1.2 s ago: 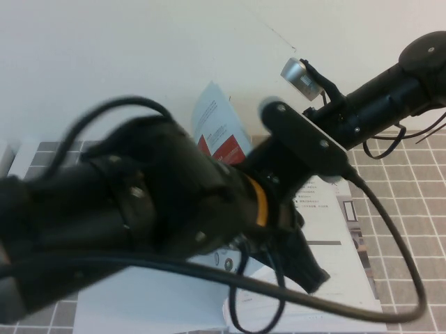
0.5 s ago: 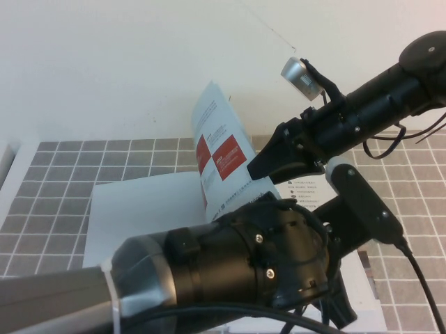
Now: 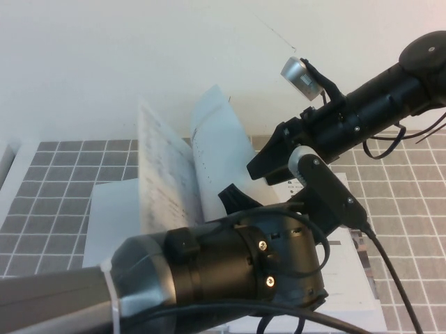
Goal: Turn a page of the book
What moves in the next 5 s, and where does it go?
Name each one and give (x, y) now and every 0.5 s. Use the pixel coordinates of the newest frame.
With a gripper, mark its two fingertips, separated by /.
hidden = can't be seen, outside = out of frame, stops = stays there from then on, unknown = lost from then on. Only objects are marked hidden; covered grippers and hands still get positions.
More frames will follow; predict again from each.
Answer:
printed book page with red squares and tables: (178, 212) (161, 223) (164, 218) (155, 231) (152, 241) (151, 248) stops
mostly blank white book page: (234, 200) (250, 201) (282, 220) (290, 235) (293, 243) (295, 248) (292, 242) stops
robot's left gripper: (270, 241)/(270, 241) (233, 235)/(233, 235) (197, 219)/(197, 219) (183, 229)/(183, 229) (181, 241)/(181, 241) (171, 262)/(171, 262) (165, 240)/(165, 240) (95, 119)/(95, 119) outside (25, 296)/(25, 296) (37, 307)/(37, 307)
robot's right gripper: (251, 172)/(266, 178) (270, 191)/(287, 193) (291, 206)/(311, 204) (341, 182)/(364, 174) (284, 203)/(290, 201) (270, 251)/(270, 251) (276, 216)/(276, 216) (384, 59)/(384, 59) outside outside outside

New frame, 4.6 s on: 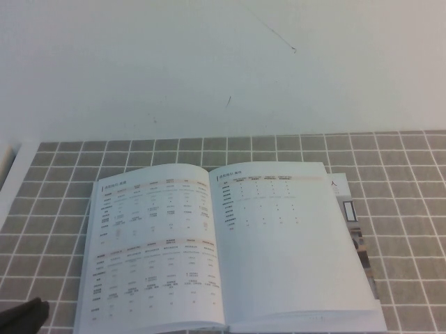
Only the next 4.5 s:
robot's left gripper: (31, 305)/(31, 305) (37, 307)/(37, 307) (39, 315)/(39, 315) outside outside outside outside outside stops

